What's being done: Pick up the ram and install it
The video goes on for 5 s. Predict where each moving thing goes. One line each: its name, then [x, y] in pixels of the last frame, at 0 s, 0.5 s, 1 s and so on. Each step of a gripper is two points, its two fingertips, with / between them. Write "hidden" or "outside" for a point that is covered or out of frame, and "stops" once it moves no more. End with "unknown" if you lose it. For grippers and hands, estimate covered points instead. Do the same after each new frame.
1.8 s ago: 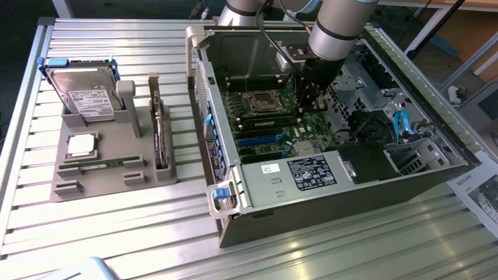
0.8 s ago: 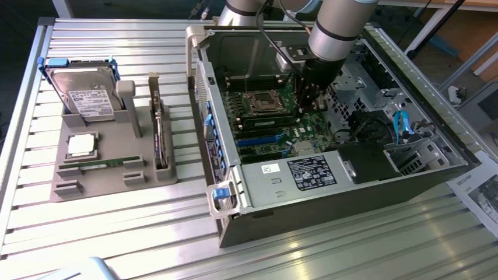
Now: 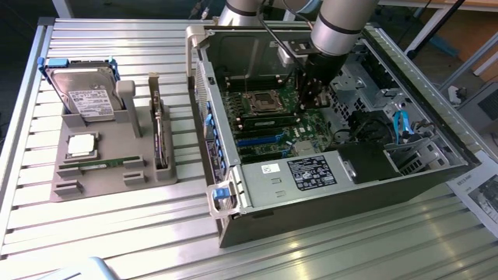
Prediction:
black robot gripper: [300, 114]/[299, 111] [297, 113]/[296, 111] [294, 113]/[293, 111] [291, 113]/[290, 111] [288, 113]/[287, 110] [283, 113]/[282, 111] [279, 113]/[279, 111] [278, 114]/[277, 112] stops

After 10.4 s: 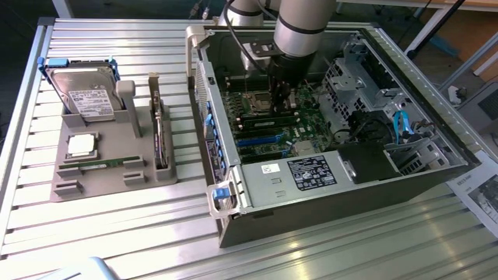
black robot gripper: [276, 115]/[275, 113] [271, 115]/[270, 113] [266, 116]/[265, 113] [261, 116]/[260, 113] [257, 116]/[256, 114] [255, 116]/[254, 114] [253, 116]/[252, 114] stops

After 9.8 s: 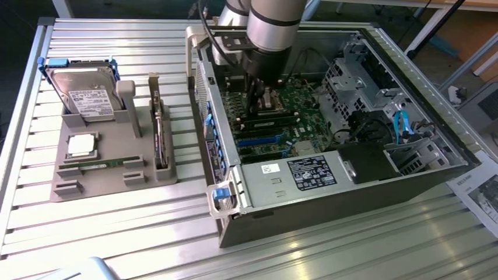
black robot gripper: [251, 116]/[251, 114] [252, 114]/[251, 111] [253, 112]/[252, 110] [254, 110]/[253, 108] [254, 110]/[254, 108] [255, 109]/[254, 107] [256, 109]/[255, 107] [261, 108]/[260, 106] [266, 108]/[265, 106] [271, 108]/[271, 105] [276, 107]/[275, 105]

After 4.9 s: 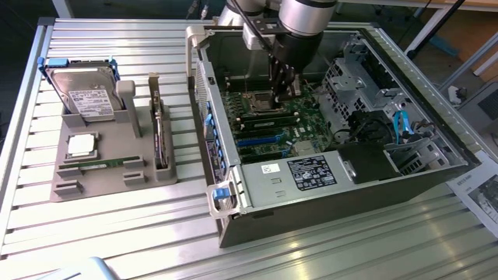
black robot gripper: [275, 107]/[275, 105] [279, 107]/[279, 105] [283, 107]/[282, 104] [287, 106]/[286, 104] [290, 106]/[289, 103] [290, 105]/[290, 103] [292, 104]/[291, 101] [293, 101]/[293, 99] [295, 99]/[294, 97] [296, 97]/[296, 94] [297, 95]/[296, 93]

